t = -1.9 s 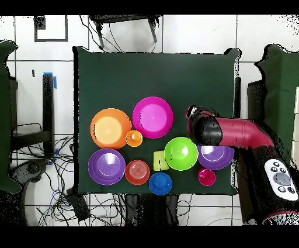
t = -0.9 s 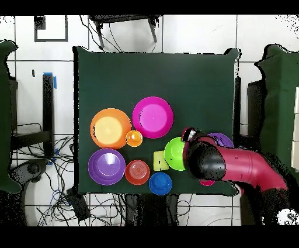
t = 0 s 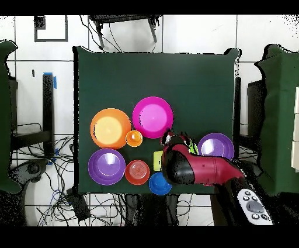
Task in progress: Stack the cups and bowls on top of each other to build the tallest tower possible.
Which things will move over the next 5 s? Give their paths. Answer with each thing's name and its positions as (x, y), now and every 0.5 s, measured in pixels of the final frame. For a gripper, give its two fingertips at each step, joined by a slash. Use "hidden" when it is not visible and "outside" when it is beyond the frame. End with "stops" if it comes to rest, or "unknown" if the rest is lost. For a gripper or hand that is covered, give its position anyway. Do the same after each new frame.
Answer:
green bowl: (181, 153) (181, 153) (181, 153) (181, 153) (176, 152) (173, 151) stops
yellow cup: (161, 161) (161, 161) (161, 161) (160, 161) (156, 162) (154, 162) (154, 162) (154, 162) (154, 162) (154, 162) hidden
gripper: (171, 128)/(180, 131) (167, 134)/(176, 136) (167, 141)/(176, 143) (170, 147)/(179, 149) (166, 154)/(174, 157) (164, 156)/(172, 159) (165, 155)/(173, 157) (166, 153)/(174, 156) (163, 150)/(172, 153) (160, 148)/(168, 151) (156, 146)/(164, 149)

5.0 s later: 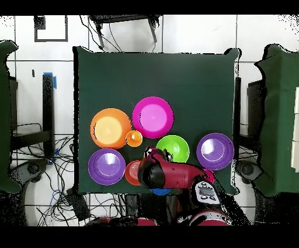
green bowl: (172, 152) (172, 152) (173, 151) (175, 152) (176, 151) (178, 143) (176, 129) (169, 129) (160, 128) (156, 127) (155, 126)
gripper: (156, 146)/(164, 149) (152, 146)/(160, 149) (157, 149)/(157, 149) (159, 147)/(159, 147) (160, 147)/(160, 147) (161, 135)/(161, 135) (158, 123)/(158, 123) (148, 124)/(148, 124) (141, 123)/(141, 123) (138, 122)/(138, 122) (138, 122)/(138, 122)

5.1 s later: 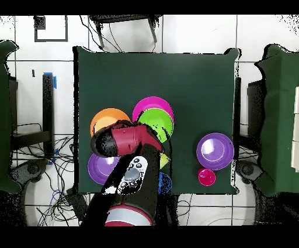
gripper: (138, 122)/(138, 122) (139, 122)/(139, 122) (139, 121)/(139, 121) (138, 120)/(138, 120) (133, 118)/(141, 121) (130, 120)/(138, 123) (127, 123)/(136, 127) (133, 126)/(142, 130) (153, 125)/(162, 130) (180, 125)/(189, 129) (198, 125)/(207, 129)

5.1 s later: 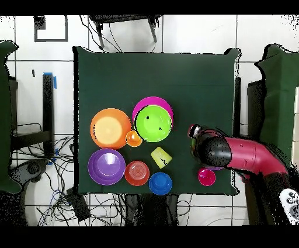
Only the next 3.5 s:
purple bowl: (215, 151) (215, 151) (215, 151) (215, 151) (215, 151) (217, 152) (220, 153) (222, 154)
gripper: (198, 126)/(207, 130) (192, 134)/(200, 136) (190, 137)/(198, 140) (193, 138)/(201, 139) (195, 141)/(204, 143) (199, 148)/(207, 150) (200, 153)/(206, 155) (204, 151)/(207, 152)

